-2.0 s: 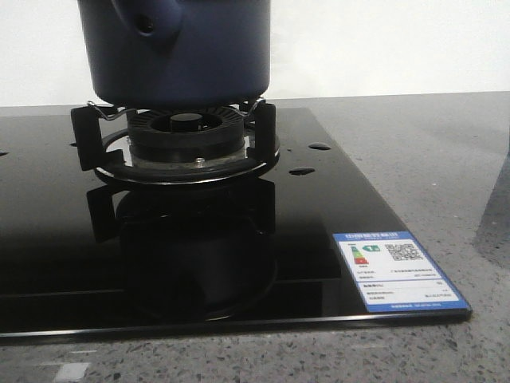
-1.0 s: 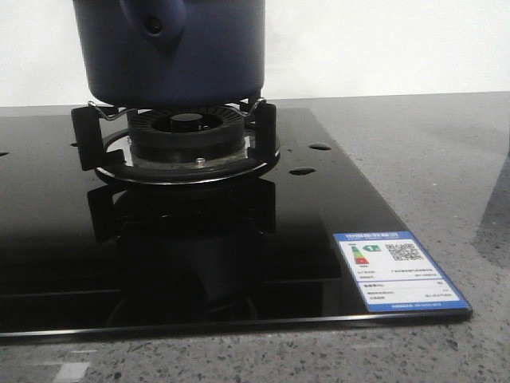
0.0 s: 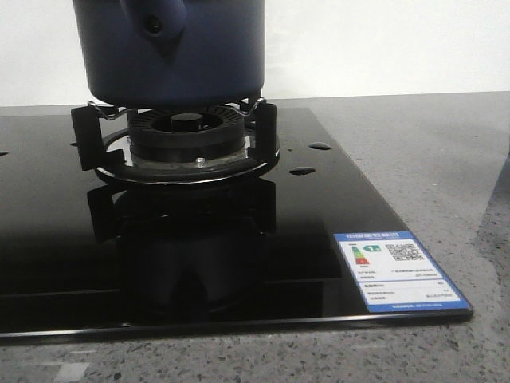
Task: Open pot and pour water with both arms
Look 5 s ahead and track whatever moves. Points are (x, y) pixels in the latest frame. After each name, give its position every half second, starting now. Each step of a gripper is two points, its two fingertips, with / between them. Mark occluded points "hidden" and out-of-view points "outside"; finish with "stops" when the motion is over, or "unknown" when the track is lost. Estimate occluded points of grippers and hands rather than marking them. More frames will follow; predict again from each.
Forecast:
light blue cup: (508, 136) hidden hidden hidden (481, 40) hidden hidden hidden hidden hidden hidden

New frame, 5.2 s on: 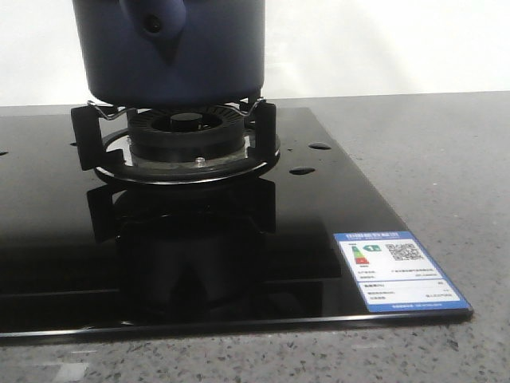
light blue cup: hidden hidden hidden hidden hidden (508, 78) (502, 94) (501, 99) stops
right gripper: outside outside outside outside outside (505, 70)/(508, 67) (493, 84)/(508, 79) (497, 89)/(508, 84) (504, 91)/(508, 86) outside outside

